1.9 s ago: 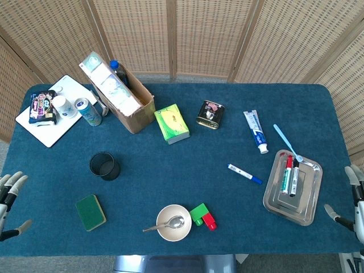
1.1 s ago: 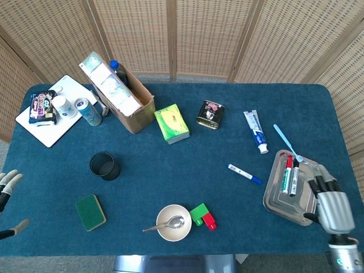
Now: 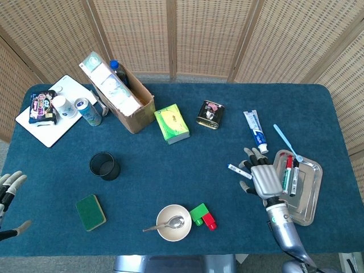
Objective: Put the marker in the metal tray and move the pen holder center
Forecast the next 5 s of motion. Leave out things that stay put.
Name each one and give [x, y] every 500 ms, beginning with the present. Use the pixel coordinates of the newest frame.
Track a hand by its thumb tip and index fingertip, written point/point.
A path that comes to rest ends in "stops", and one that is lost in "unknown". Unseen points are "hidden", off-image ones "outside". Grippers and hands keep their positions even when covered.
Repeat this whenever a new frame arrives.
white marker with blue cap: [245, 173] [245, 173] [245, 173] [245, 173] [246, 172] [248, 172] [250, 171] [261, 166] [272, 161] [277, 159] [281, 159]
left robot hand: [31, 221]/[26, 176] [31, 221]/[27, 176] [32, 222]/[28, 177] [32, 222]/[29, 177] [32, 222]/[29, 177] [33, 223]/[30, 178] [32, 222]/[29, 176] [34, 207]/[28, 164] [62, 191]/[58, 150] [87, 182]/[86, 144] [102, 180]/[101, 143]
right robot hand: [241, 182]/[240, 165] [236, 178]/[236, 164] [237, 176]/[237, 164] [239, 175]/[240, 163] [244, 175]/[245, 163] [246, 175]/[248, 167] [247, 175]/[249, 167] [260, 170]/[262, 163] [276, 175]/[278, 152] [283, 175]/[285, 149] [286, 175]/[289, 149]

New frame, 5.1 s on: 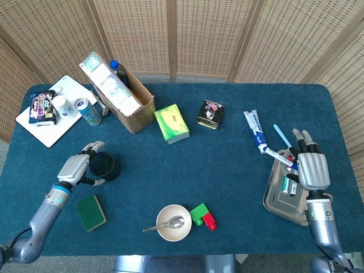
white marker with blue cap: [282, 159] [284, 159] [288, 158] [296, 155] [302, 155] [302, 155] [298, 156] [290, 162] [283, 169] [263, 175] [234, 173]
black mesh pen holder: [105, 166] [110, 165] [136, 166] [185, 175] [198, 176] [202, 177] stops
left robot hand: [104, 180]/[104, 143] [113, 177]/[112, 147] [138, 179]/[140, 149] [186, 189]/[193, 158] [197, 189]/[206, 159] [187, 187]/[198, 150] [134, 178]/[142, 135] [54, 190]/[53, 143] [32, 202]/[21, 156] stops
right robot hand: [287, 175]/[290, 148] [289, 174]/[291, 149] [292, 173]/[291, 153] [298, 169]/[298, 151] [304, 169]/[305, 151] [304, 170]/[305, 151] [301, 171]/[301, 153] [295, 176]/[294, 158] [289, 182]/[286, 163] [267, 183]/[262, 168] [235, 181]/[230, 169]

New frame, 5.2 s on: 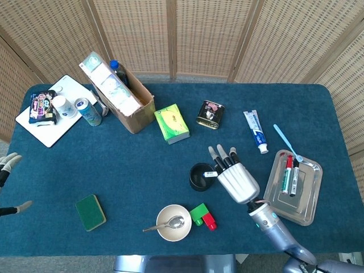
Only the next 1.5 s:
white marker with blue cap: [223, 173] [222, 171] [216, 174] [207, 173]
right robot hand: [223, 180]/[217, 169] [220, 178]/[213, 168] [216, 181]/[208, 169] [213, 183]/[201, 161]

